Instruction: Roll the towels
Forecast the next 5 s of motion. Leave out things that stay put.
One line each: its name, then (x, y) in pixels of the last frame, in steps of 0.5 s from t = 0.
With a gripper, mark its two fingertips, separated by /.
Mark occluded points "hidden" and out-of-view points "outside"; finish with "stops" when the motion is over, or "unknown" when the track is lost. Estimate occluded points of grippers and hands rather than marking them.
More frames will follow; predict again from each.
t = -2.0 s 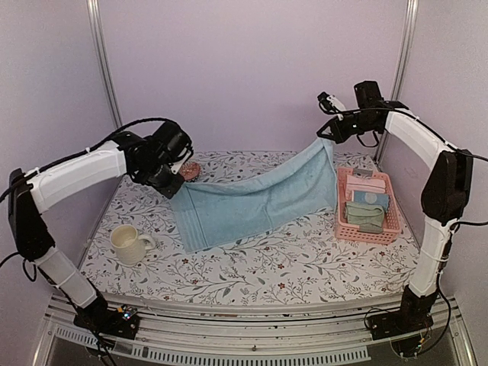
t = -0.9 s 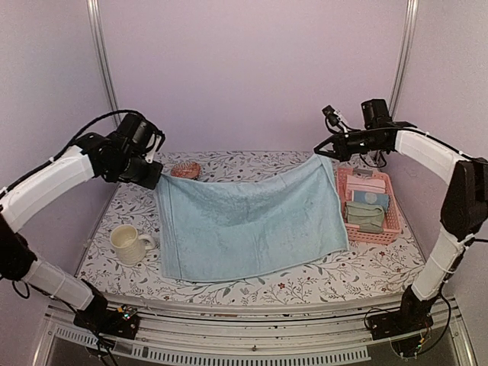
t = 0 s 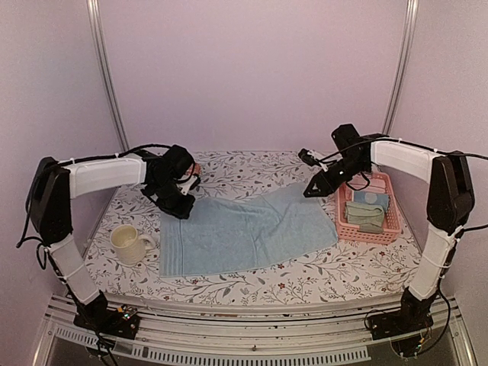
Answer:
light blue towel: (247, 232) (247, 232) (248, 232) (249, 232) (251, 236) (256, 247) (258, 255) stops
pink basket of towels: (368, 207) (368, 207) (369, 184) (369, 178) stops
robot's left gripper: (184, 216)/(187, 217) (184, 244)/(184, 244) (182, 248)/(182, 248) (179, 261)/(179, 261) (178, 265)/(178, 265) (179, 278)/(179, 278) (175, 259)/(178, 260) (179, 220)/(185, 220) (165, 216)/(173, 215) (164, 221)/(171, 221) (165, 223)/(172, 222)
robot's right gripper: (306, 194)/(310, 191) (347, 242)/(349, 239) (368, 208)/(371, 204) (338, 221)/(341, 217) (341, 248)/(342, 244) (366, 277)/(367, 272) (368, 244)/(370, 236) (342, 214)/(347, 210) (333, 205)/(339, 202) (330, 205)/(337, 203) (329, 205)/(333, 203)

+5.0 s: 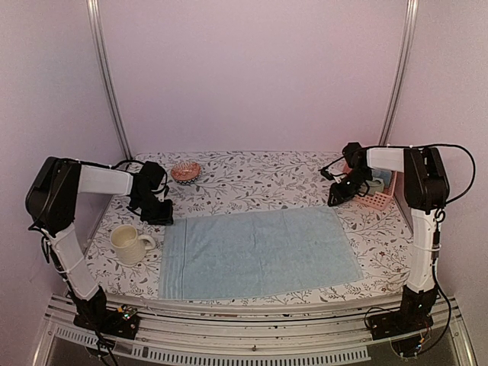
light blue towel: (258, 255) (258, 255) (258, 252) (260, 237) (260, 234) (260, 241) (261, 250) (262, 254) stops
robot's left gripper: (165, 223)/(172, 222) (166, 222)/(170, 222) (170, 216)/(170, 216) (166, 202)/(166, 202) (166, 199)/(166, 199) (162, 219)/(162, 219) (160, 240)/(160, 240) (162, 260)/(162, 260) (164, 269)/(164, 269) (161, 271)/(167, 272) (175, 243)/(181, 244)
robot's right gripper: (329, 205)/(333, 203) (329, 206)/(329, 205) (330, 199)/(330, 199) (335, 182)/(336, 182) (340, 184)/(340, 183) (348, 193)/(348, 193) (352, 214)/(352, 214) (355, 226)/(356, 226) (356, 239)/(356, 239) (363, 257)/(366, 246) (350, 222)/(354, 215)

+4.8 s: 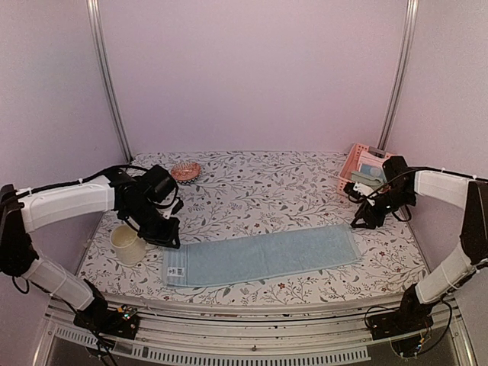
light blue towel: (262, 256) (262, 256) (262, 256) (264, 255) (273, 243) (275, 237) (284, 233) (292, 230) (292, 230) (294, 230) (303, 230)
robot's left gripper: (173, 247)/(179, 248) (174, 237)/(179, 237) (178, 253)/(178, 253) (176, 261)/(176, 261) (194, 232)/(194, 232) (206, 204)/(206, 204) (194, 211)/(194, 211) (198, 209)/(198, 209) (200, 210)/(200, 210) (198, 215)/(198, 215) (198, 216)/(198, 216)
robot's right gripper: (353, 225)/(356, 217) (344, 201)/(350, 192) (332, 210)/(336, 204) (341, 232)/(343, 228) (350, 239)/(353, 234) (357, 256)/(359, 251) (360, 255)/(364, 250) (372, 221)/(380, 216) (376, 232)/(384, 229) (377, 237)/(384, 234) (387, 232)/(393, 231)

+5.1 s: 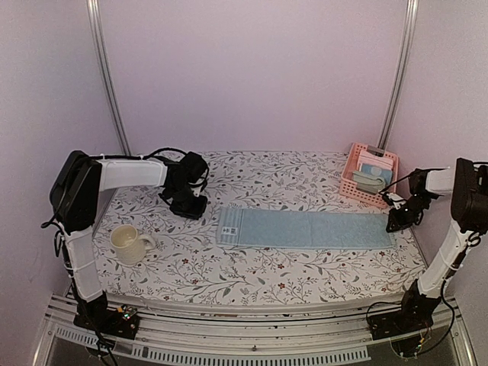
light blue towel: (307, 230) (313, 229) (309, 228) (296, 228) (283, 227) (277, 227) (274, 227) (273, 227) stops
robot's left gripper: (197, 218)/(198, 218) (199, 220)/(199, 220) (201, 220)/(202, 220) (205, 222)/(206, 222) (211, 231)/(212, 231) (218, 234)/(219, 234) (222, 236)/(223, 236) (221, 236)/(221, 236) (220, 237)/(221, 237) (220, 237)/(220, 237) (214, 225)/(214, 225)
robot's right gripper: (389, 231)/(393, 230) (397, 228)/(397, 228) (386, 216)/(386, 216) (343, 219)/(343, 219) (304, 211)/(304, 211) (278, 206)/(278, 206) (256, 211)/(256, 211) (251, 215)/(251, 215) (241, 210)/(241, 210) (237, 213)/(240, 215) (250, 193)/(255, 198)

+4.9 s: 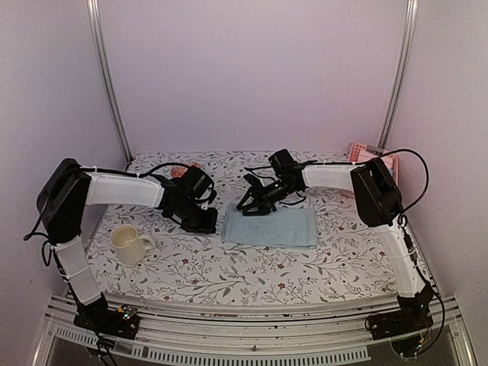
light blue towel: (270, 226) (270, 226) (270, 226) (268, 224) (266, 222) (264, 222) (263, 224) (259, 237) (259, 237) (259, 237) (263, 235)
robot's left gripper: (214, 232)/(215, 232) (229, 192)/(230, 192) (241, 199)/(241, 199) (230, 214)/(230, 214) (233, 194)/(233, 194) (248, 192)/(248, 192) (241, 210)/(241, 210) (242, 191)/(242, 191) (255, 240)/(255, 240) (260, 273)/(260, 273) (260, 273)/(260, 273)
robot's right gripper: (239, 208)/(245, 213) (299, 127)/(309, 125) (309, 187)/(312, 185) (314, 233)/(317, 232) (296, 271)/(298, 267) (306, 205)/(308, 203) (297, 236)/(299, 235) (281, 256)/(282, 254) (276, 197)/(278, 196) (256, 214)/(259, 214) (267, 219)/(271, 219)

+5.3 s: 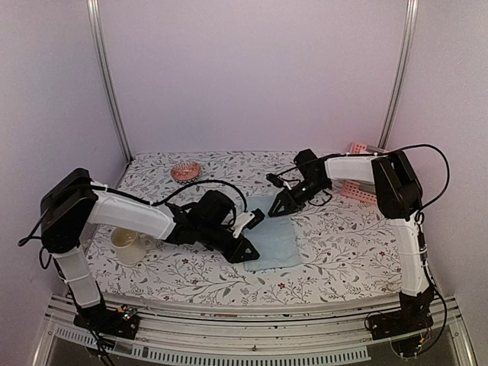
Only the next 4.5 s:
light blue towel: (268, 233) (269, 233) (269, 233) (269, 233) (268, 235) (269, 239) (270, 241) (270, 242) (268, 245) (268, 247)
robot's left gripper: (256, 255)/(258, 257) (228, 201)/(247, 219) (227, 218)/(244, 230) (228, 227)/(243, 238) (226, 238)/(237, 248) (246, 265)/(252, 279) (265, 265)/(269, 280) (267, 273)/(268, 278) (267, 279)/(267, 279) (265, 282)/(265, 282)
robot's right gripper: (271, 214)/(276, 214) (301, 210)/(302, 198) (292, 264)/(291, 249) (289, 271)/(287, 261) (285, 270)/(285, 268) (286, 272)/(285, 271) (287, 275)/(287, 274) (288, 276)/(287, 275) (289, 277)/(288, 276) (302, 266)/(300, 263)

